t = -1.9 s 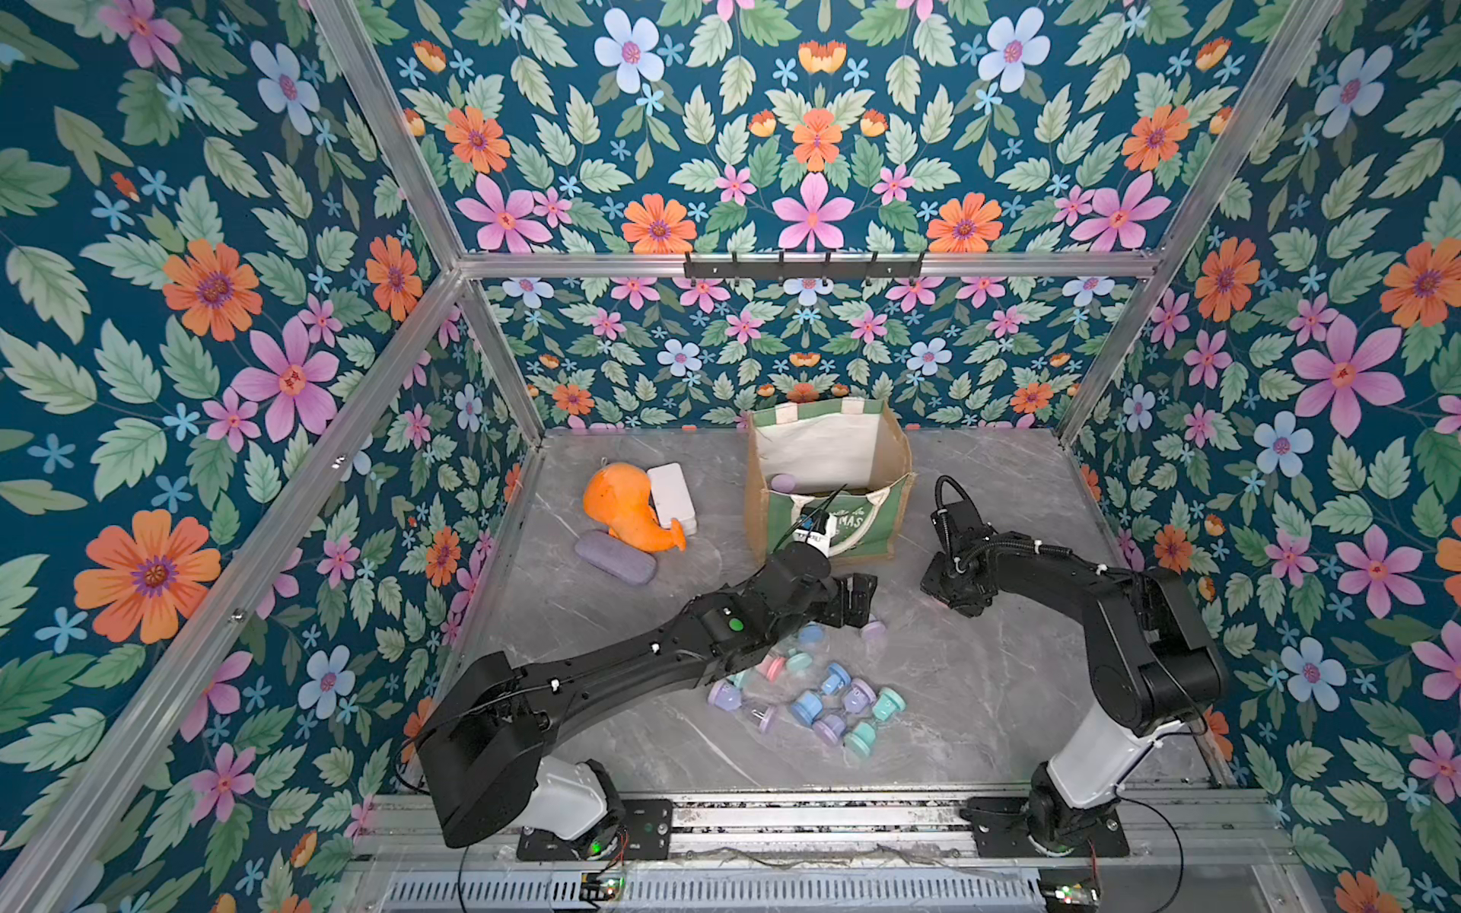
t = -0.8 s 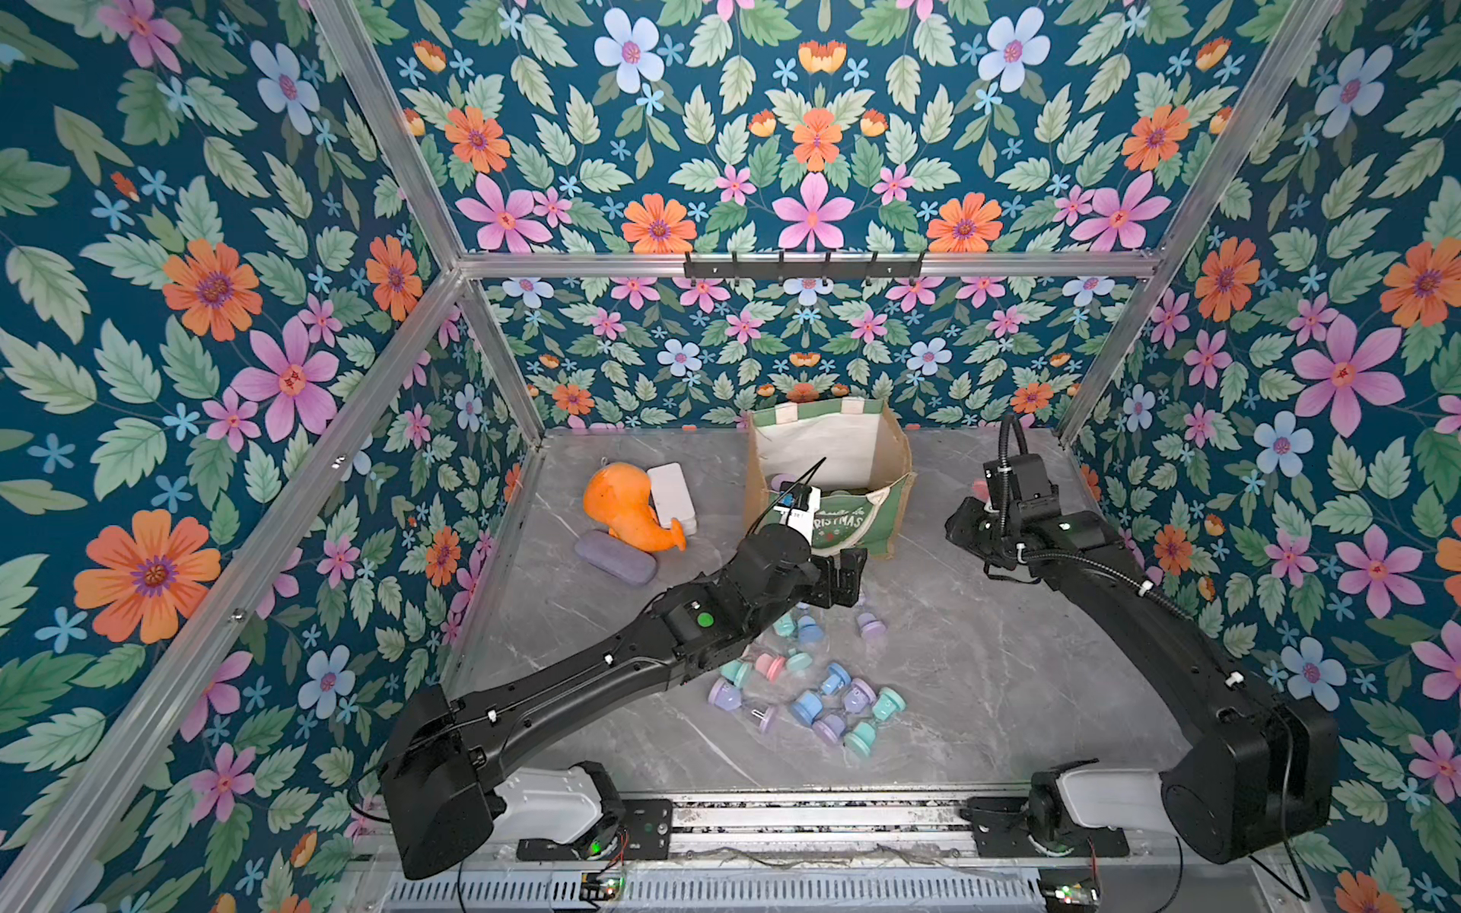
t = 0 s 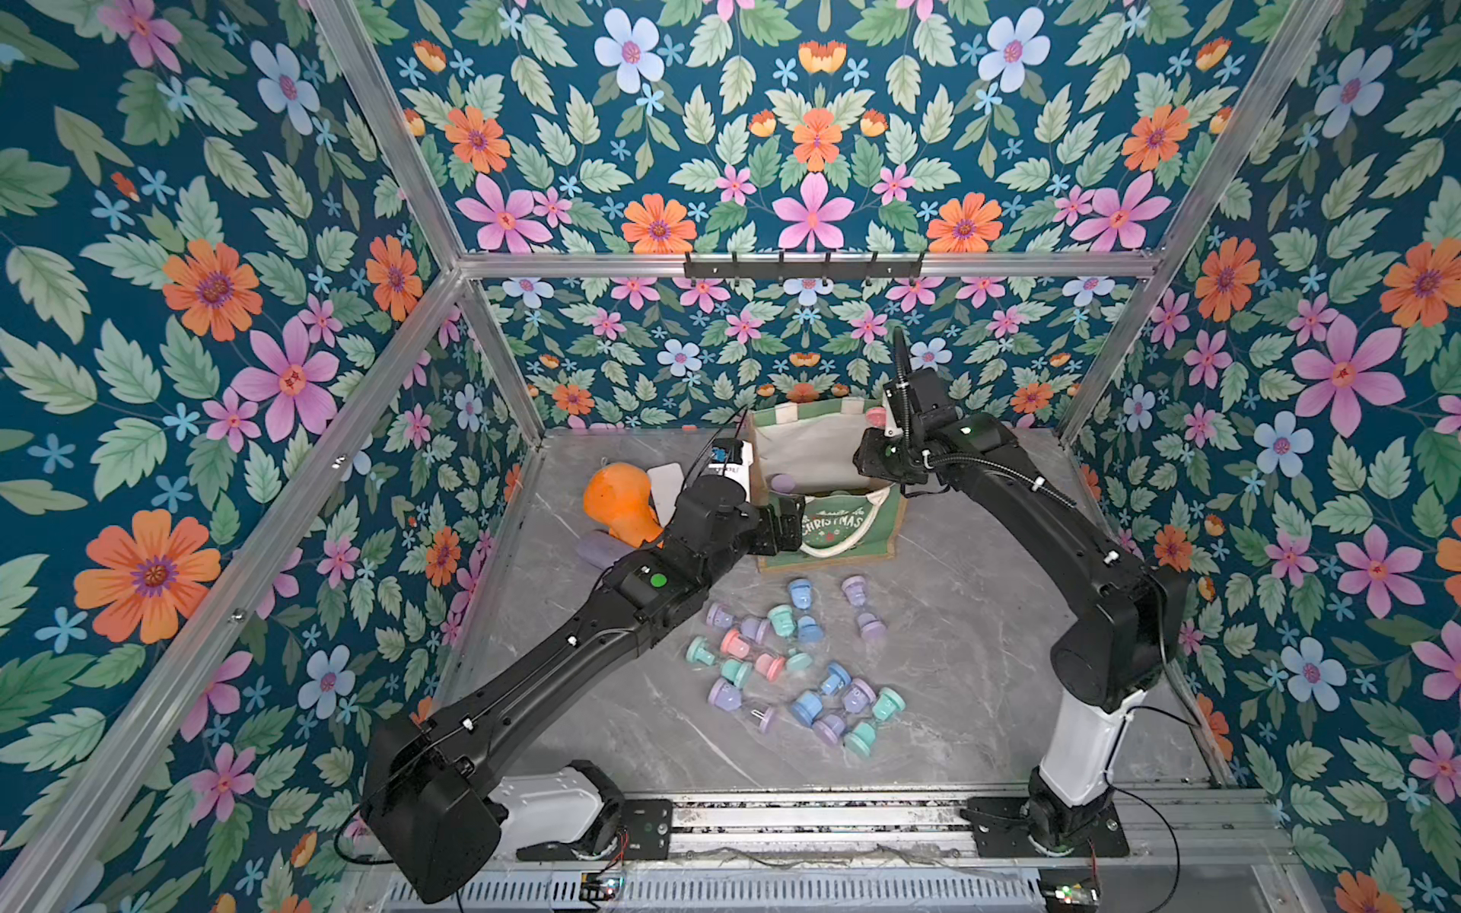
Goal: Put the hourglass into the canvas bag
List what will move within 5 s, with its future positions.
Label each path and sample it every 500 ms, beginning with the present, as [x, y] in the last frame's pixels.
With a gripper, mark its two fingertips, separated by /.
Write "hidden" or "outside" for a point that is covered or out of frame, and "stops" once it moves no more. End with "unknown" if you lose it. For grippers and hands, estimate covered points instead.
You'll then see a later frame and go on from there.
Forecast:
pink hourglass: [877, 431] [858, 436] hidden hidden [877, 486] hidden hidden hidden hidden hidden hidden
left gripper: [804, 502]/[799, 546] [799, 500]/[794, 541] [799, 500]/[794, 541] [799, 498]/[794, 540] [796, 499]/[792, 540] [798, 521]/[790, 566] [812, 565]/[802, 611] stops
right gripper: [861, 450]/[877, 454] [842, 454]/[858, 459] [838, 479]/[854, 484] [839, 471]/[861, 477] [841, 456]/[868, 463] [853, 478]/[879, 485] [860, 579]/[887, 583] [849, 612]/[879, 609] [847, 616]/[877, 609] [851, 616]/[872, 609] [863, 605]/[883, 599]

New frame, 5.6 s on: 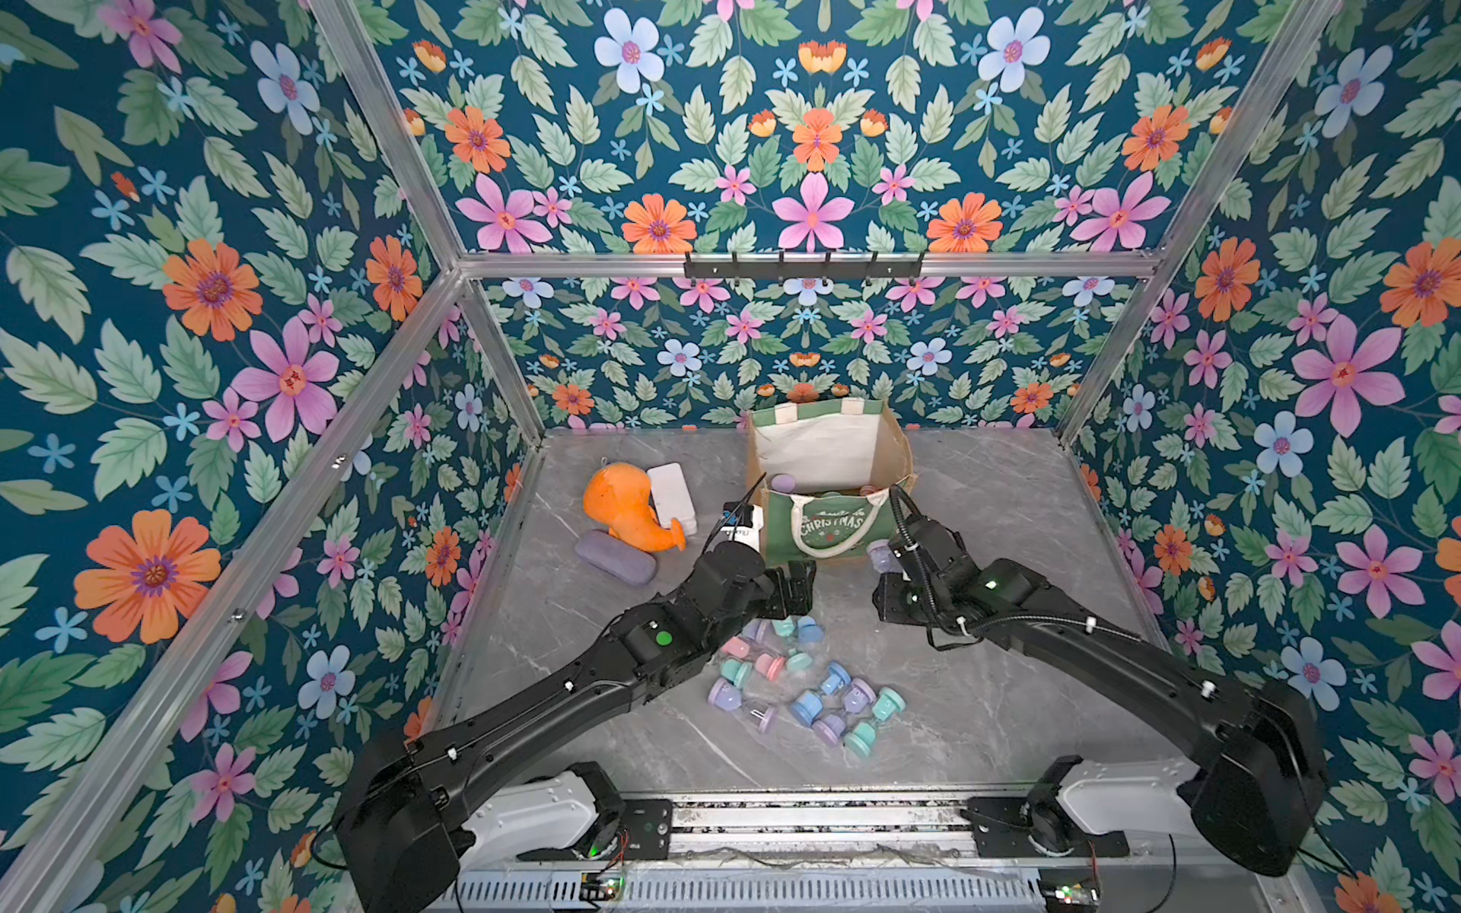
purple hourglass: [886, 571] [893, 491] [858, 441] [841, 434] hidden hidden hidden [831, 484] stops
left gripper: [817, 564]/[808, 609] [813, 532]/[806, 582] [788, 507]/[783, 550] [792, 494]/[787, 535] [792, 493]/[788, 534] [794, 493]/[789, 534] [793, 492]/[790, 534] [790, 491]/[790, 532] [789, 524]/[792, 567] [792, 542]/[798, 585] [792, 544]/[799, 589]
right gripper: [877, 591]/[897, 587] [883, 520]/[904, 518] [849, 463]/[870, 461] [832, 453]/[853, 453] [827, 473]/[845, 473] [825, 479]/[846, 479] [823, 473]/[850, 473] [826, 454]/[854, 454] [840, 556]/[868, 561] [827, 661]/[854, 678] [839, 699]/[870, 721]

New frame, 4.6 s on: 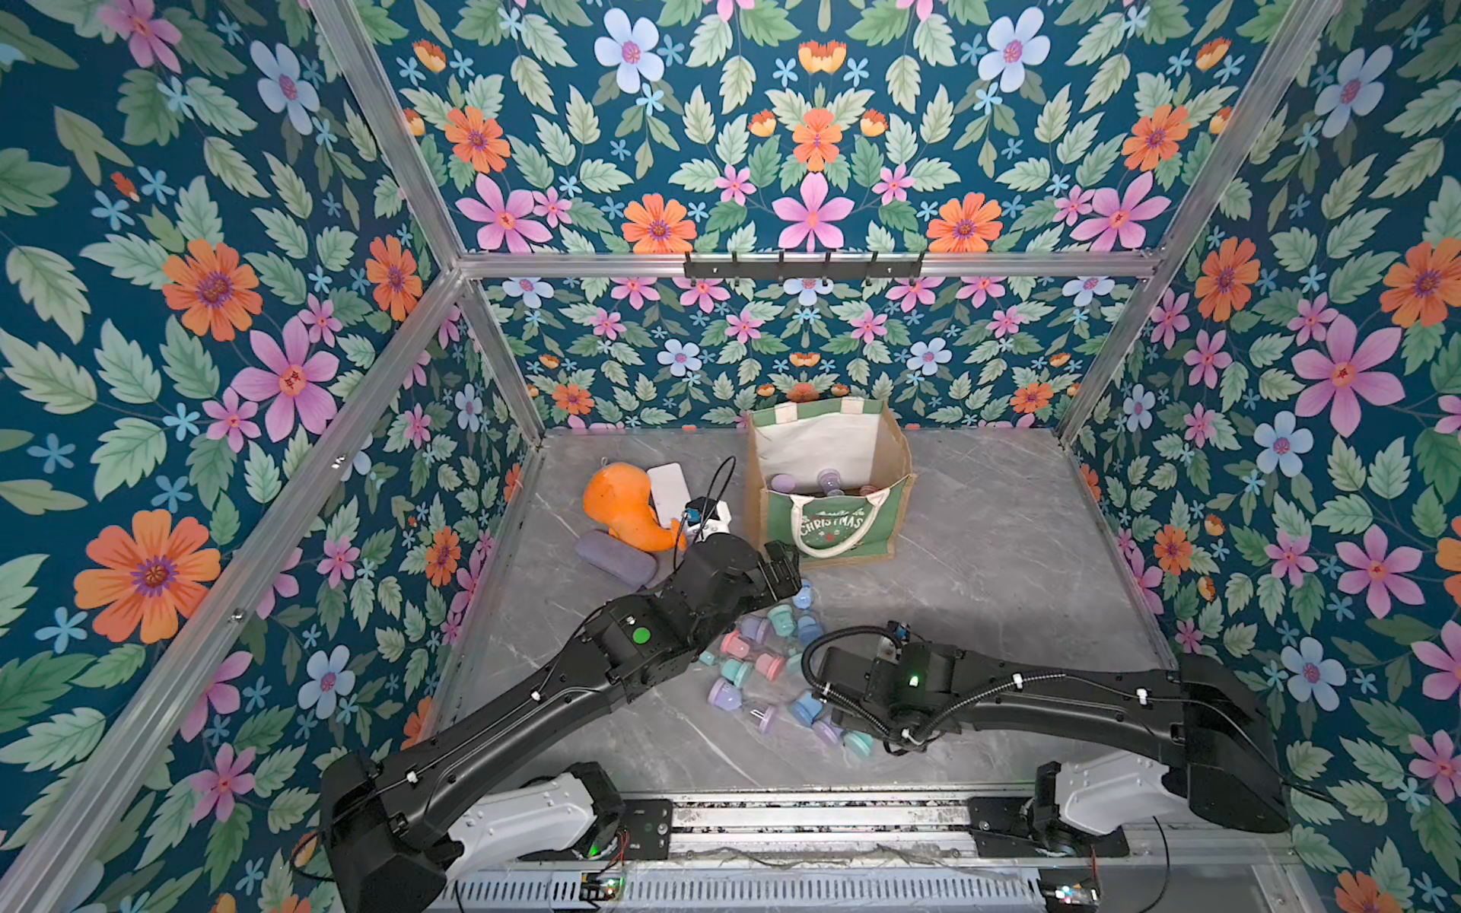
teal hourglass: [874, 721] hidden hidden hidden hidden [879, 566] [848, 481] [820, 451] [794, 461] [794, 479] hidden
left gripper: [792, 546]/[799, 589] [792, 544]/[799, 589] [793, 543]/[800, 589] [792, 543]/[799, 589] [787, 542]/[793, 588] [784, 535]/[789, 582] [777, 509]/[783, 554] [774, 495]/[778, 538] stops
right gripper: [824, 682]/[851, 701] [843, 703]/[874, 725] [857, 711]/[881, 730] [858, 708]/[877, 724] [851, 679]/[871, 694] [866, 576]/[882, 590] [841, 482]/[856, 499] [816, 443]/[827, 461] [792, 450]/[805, 468] [790, 464]/[804, 483] [793, 449]/[809, 472]

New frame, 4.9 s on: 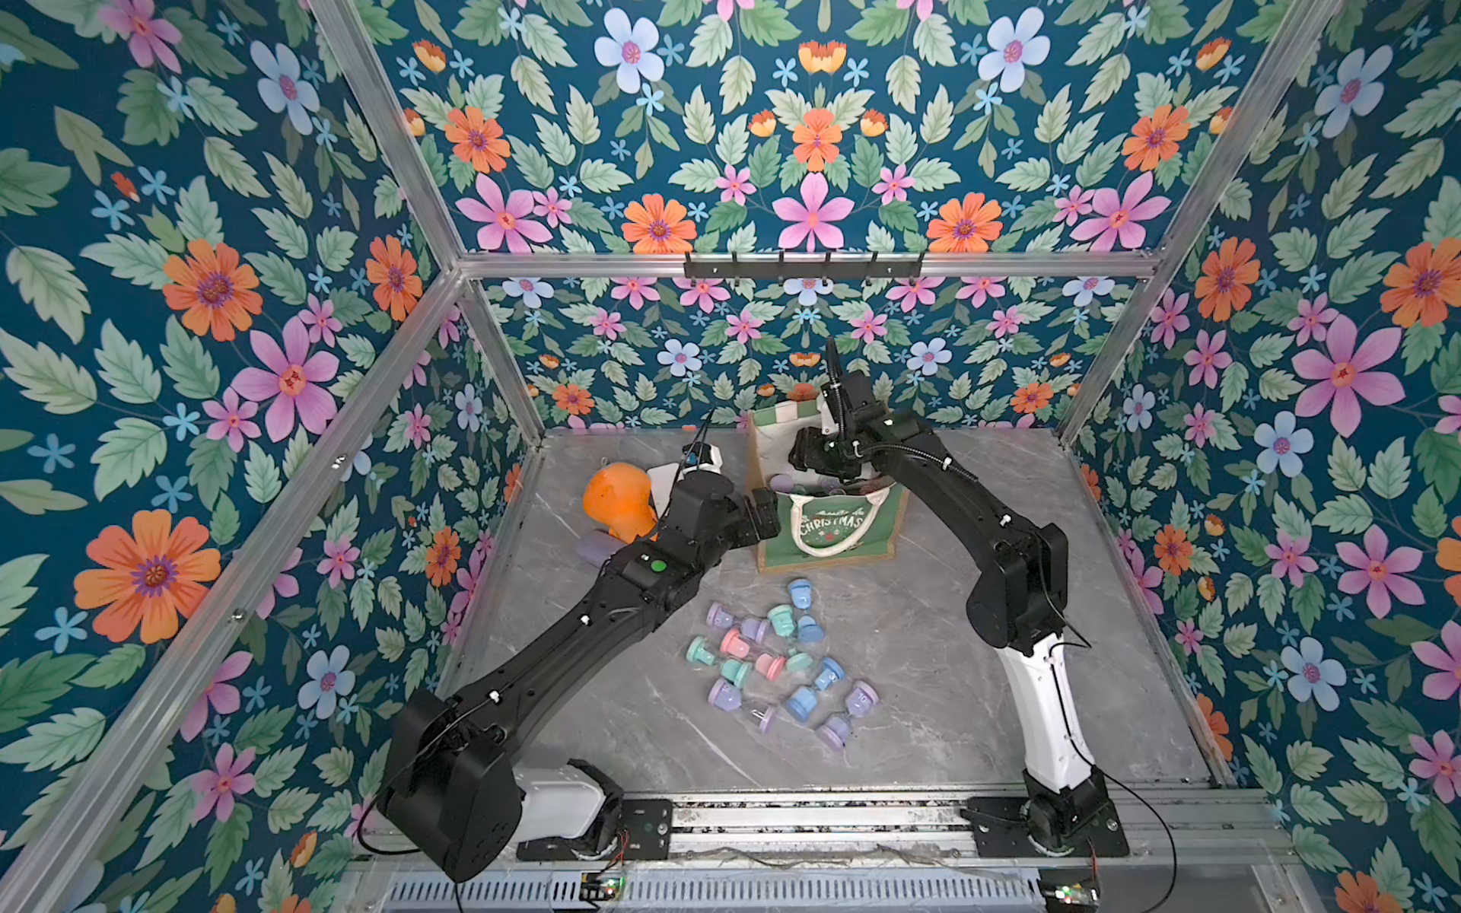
purple hourglass: [847, 714] [847, 714] [847, 714] [847, 714] [847, 714] hidden hidden hidden hidden hidden [890, 531]
left gripper: [774, 491]/[778, 534] [766, 500]/[769, 546] [767, 544]/[765, 590] [780, 591]/[774, 639] [772, 605]/[769, 653] [770, 604]/[768, 652] [771, 603]/[769, 651] [772, 601]/[769, 649] [775, 594]/[771, 642] [781, 579]/[776, 627] [792, 525]/[790, 572]
right gripper: [790, 450]/[806, 472] [807, 444]/[819, 469] [836, 552]/[849, 577] [833, 655]/[851, 680] [818, 692]/[843, 717] [827, 702]/[854, 725] [834, 706]/[856, 724] [837, 708]/[856, 724] [839, 702]/[857, 717] [843, 680]/[862, 693] [862, 559]/[883, 567]

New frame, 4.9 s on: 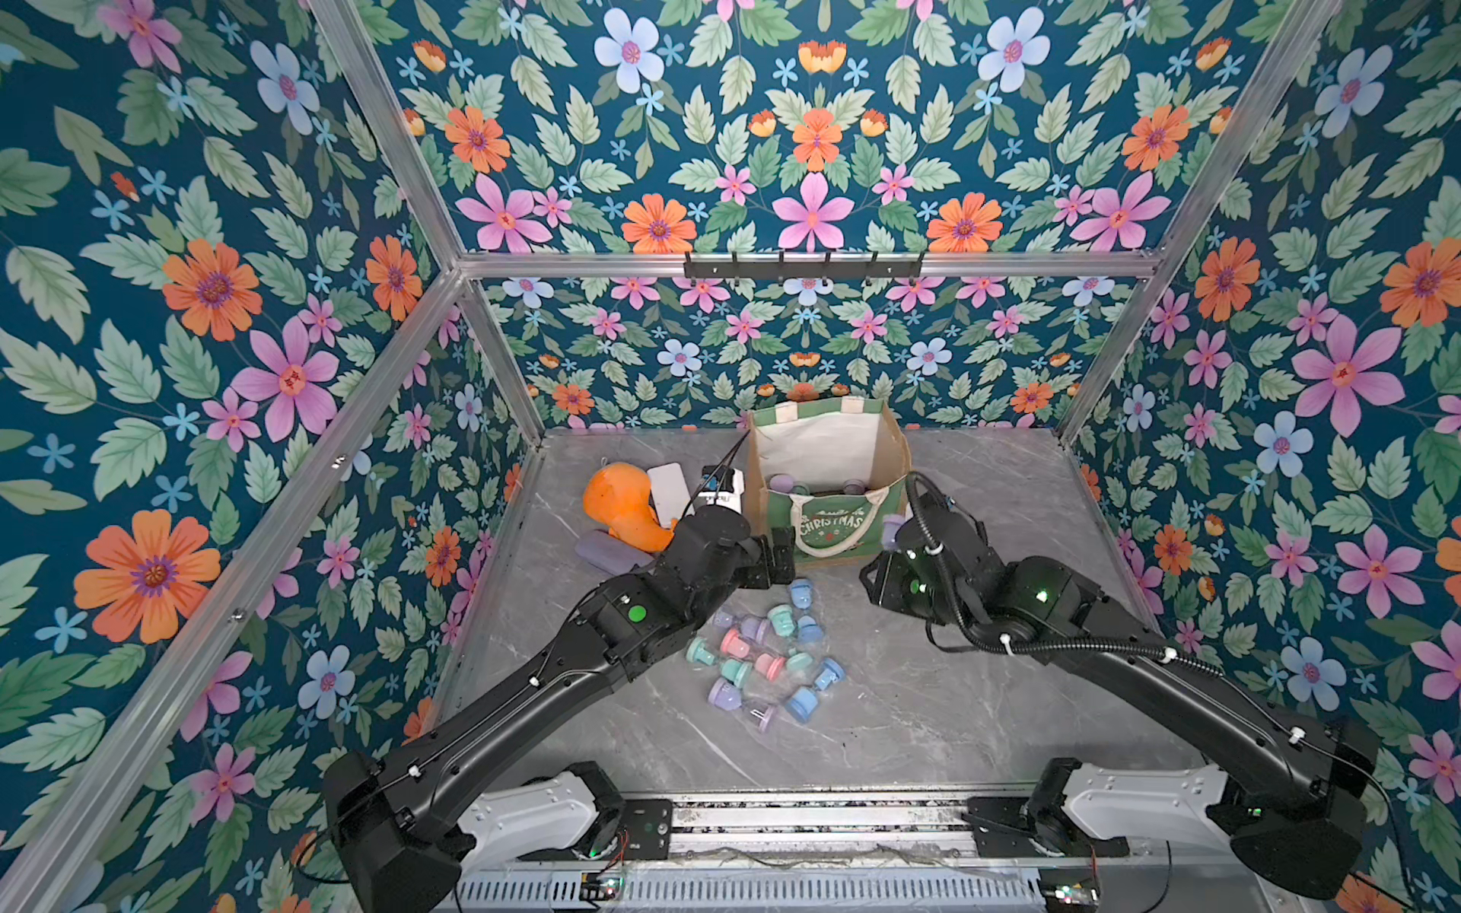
purple hourglass: [893, 546] [872, 441] [840, 442] hidden hidden hidden hidden hidden hidden hidden hidden
left gripper: [794, 530]/[792, 577] [776, 493]/[776, 539] [766, 486]/[768, 528] [761, 484]/[763, 525] [760, 483]/[762, 524] [760, 482]/[762, 523] [754, 492]/[755, 535] [754, 537]/[753, 582] [756, 587]/[753, 631] [751, 601]/[750, 646] [749, 599]/[750, 644]
right gripper: [865, 573]/[886, 582] [842, 466]/[863, 472] [815, 462]/[835, 469] [806, 473]/[825, 480] [804, 475]/[826, 482] [802, 468]/[828, 477] [806, 455]/[833, 464] [814, 536]/[840, 547] [799, 634]/[826, 650] [788, 674]/[819, 694] [794, 682]/[824, 702]

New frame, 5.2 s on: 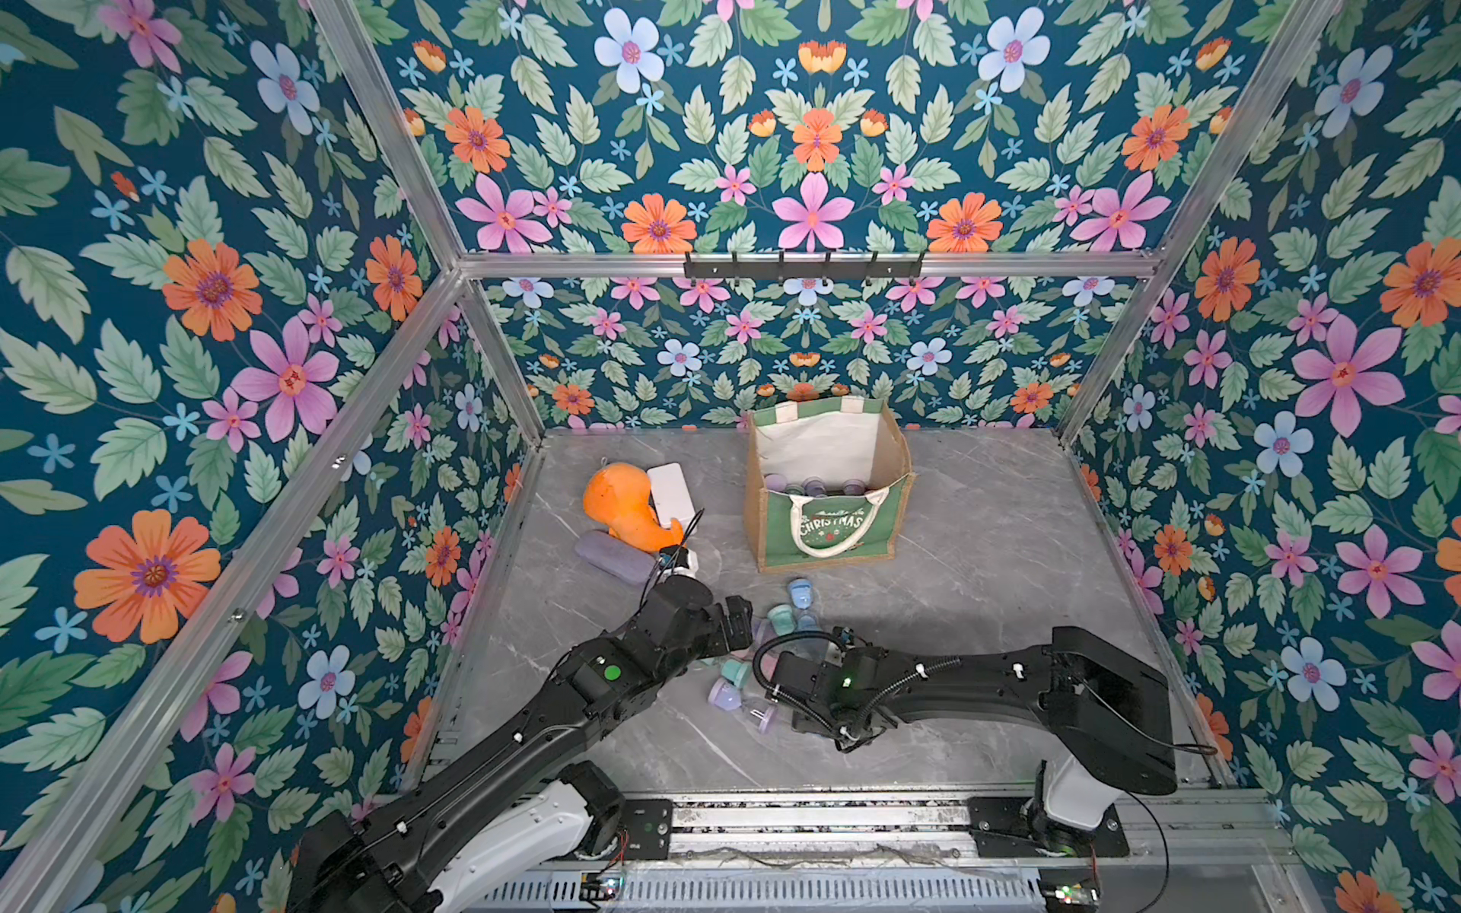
blue hourglass: hidden hidden hidden hidden hidden [873, 489] [870, 429] hidden hidden hidden [842, 477]
left gripper: [749, 598]/[751, 644] [749, 598]/[751, 644] [749, 596]/[751, 642] [751, 591]/[753, 637] [761, 557]/[763, 604] [772, 513]/[774, 561] [778, 483]/[779, 527] [789, 476]/[791, 515] stops
right gripper: [797, 682]/[826, 703] [804, 684]/[825, 701] [806, 685]/[824, 701] [799, 689]/[817, 705] [833, 627]/[852, 639] [846, 522]/[867, 529] [841, 457]/[861, 462] [827, 466]/[845, 470] [829, 479]/[850, 483] [830, 469]/[854, 475] [831, 450]/[858, 456]

